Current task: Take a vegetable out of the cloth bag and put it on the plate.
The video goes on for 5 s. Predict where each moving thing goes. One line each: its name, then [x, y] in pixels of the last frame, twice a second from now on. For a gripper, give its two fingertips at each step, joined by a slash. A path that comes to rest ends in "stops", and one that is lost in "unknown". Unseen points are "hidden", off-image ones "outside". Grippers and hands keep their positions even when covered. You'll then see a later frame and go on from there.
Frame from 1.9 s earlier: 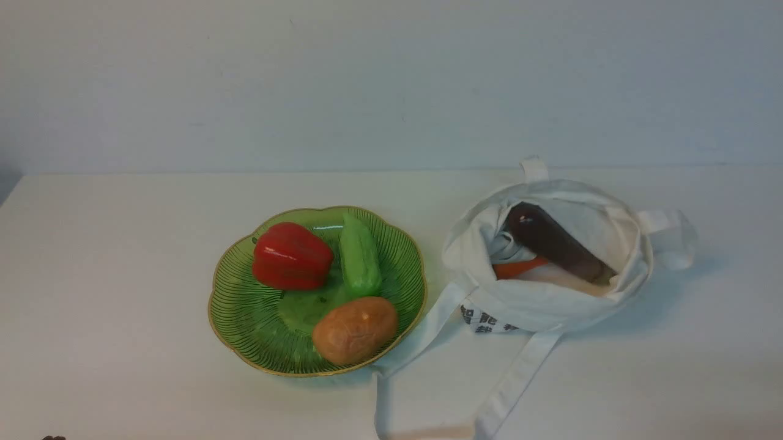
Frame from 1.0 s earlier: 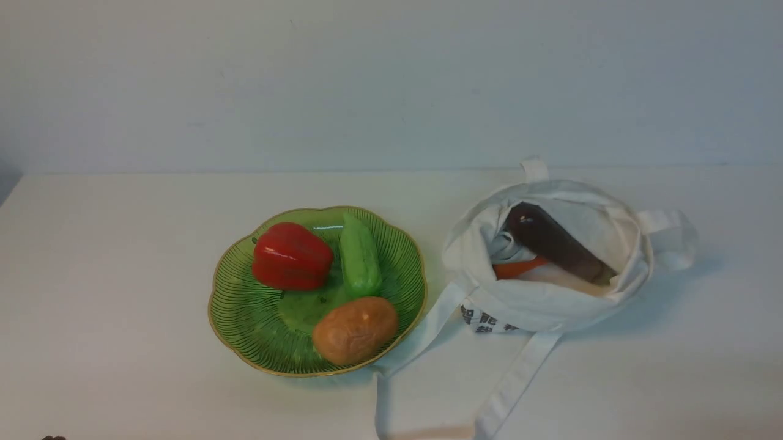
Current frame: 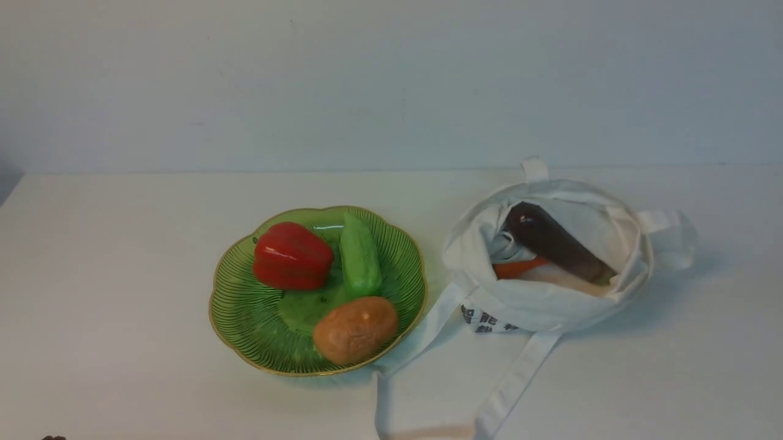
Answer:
purple eggplant: [557, 243] [557, 243] [557, 243] [551, 241] [548, 241] [546, 234] [544, 230] [559, 220] [626, 242] [636, 185] [662, 155]
white cloth bag: [554, 262] [554, 262] [554, 262] [548, 260] [544, 258] [541, 252] [539, 247] [556, 237] [624, 260] [620, 208] [642, 188]
orange carrot: [516, 268] [516, 268] [516, 268] [513, 265] [511, 263] [511, 257] [509, 253] [507, 251] hidden hidden hidden
robot's right gripper: outside [720, 206]/[720, 206] [535, 215]/[544, 208] [506, 236]/[534, 214] [540, 226]/[540, 225] [525, 232]/[538, 222] [506, 231]/[539, 203] [522, 229]/[548, 208] [584, 227]/[614, 210] [593, 187]/[625, 175] [618, 152]/[654, 142]

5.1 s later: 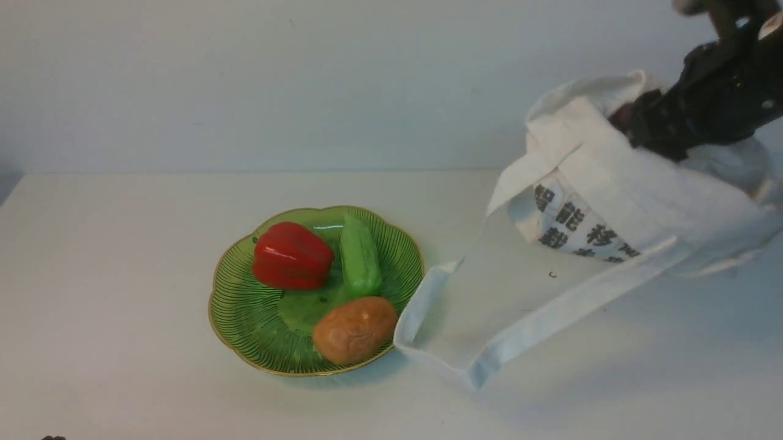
purple eggplant: [667, 149] [684, 150] [648, 231] [739, 173] [712, 170] [668, 174] [647, 204] [638, 277] [636, 314] [652, 275] [598, 138]
white cloth bag: [646, 185] [655, 191] [624, 271] [710, 201] [694, 200] [643, 206] [623, 241] [624, 304] [623, 330] stops
robot's right gripper: [622, 158]/[658, 147] [638, 150]/[675, 144] [605, 221]/[638, 220] [724, 44]/[777, 28] [558, 139]/[587, 137] [568, 162]/[597, 156] [643, 200]/[681, 190] [609, 253]/[645, 246] [581, 276]/[631, 270] [604, 259]/[638, 248] [577, 66]/[614, 60]

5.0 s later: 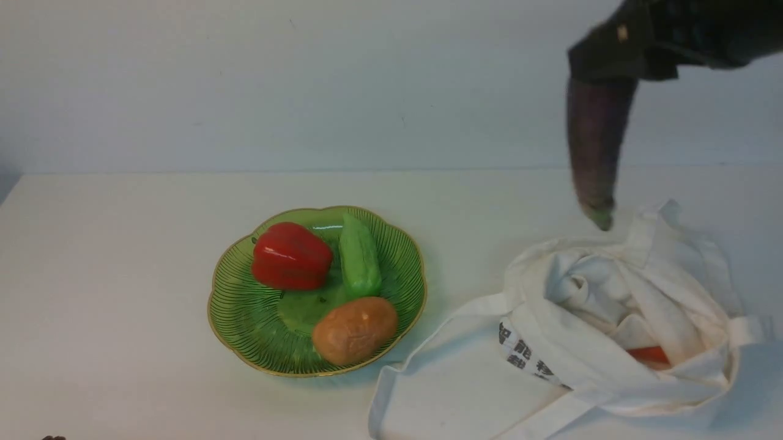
purple eggplant: [598, 138] [314, 240] [294, 273] [300, 293] [304, 313] [306, 320] stops
robot's right gripper: [577, 66]/[614, 60] [274, 191]/[304, 168] [249, 254]/[274, 228] [255, 263]/[291, 223] [348, 64]/[364, 54] outside outside outside outside outside outside

